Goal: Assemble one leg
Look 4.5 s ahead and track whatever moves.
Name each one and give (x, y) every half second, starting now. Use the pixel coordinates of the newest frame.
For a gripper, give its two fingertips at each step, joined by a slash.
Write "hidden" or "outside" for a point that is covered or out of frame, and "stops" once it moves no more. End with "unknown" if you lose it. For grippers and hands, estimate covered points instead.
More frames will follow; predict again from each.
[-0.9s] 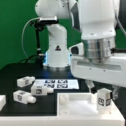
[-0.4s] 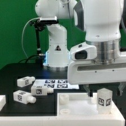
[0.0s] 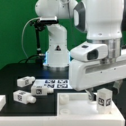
white table leg with markers: (104, 102) (104, 101) (104, 102) (104, 102) (104, 102) (104, 102) (105, 102) (105, 102) (101, 102) (96, 101)
white square tabletop: (84, 106) (84, 105) (84, 105) (84, 106) (84, 105) (84, 106) (84, 106) (84, 105) (81, 105) (77, 104)
gripper: (94, 99)/(113, 94) (100, 98)/(110, 96) (99, 97)/(110, 98) (98, 96)/(106, 99) (100, 95)/(104, 99) (100, 94)/(106, 101) (96, 95)/(116, 98) (95, 100)/(118, 99) (99, 99)/(109, 100) (92, 99)/(101, 101)

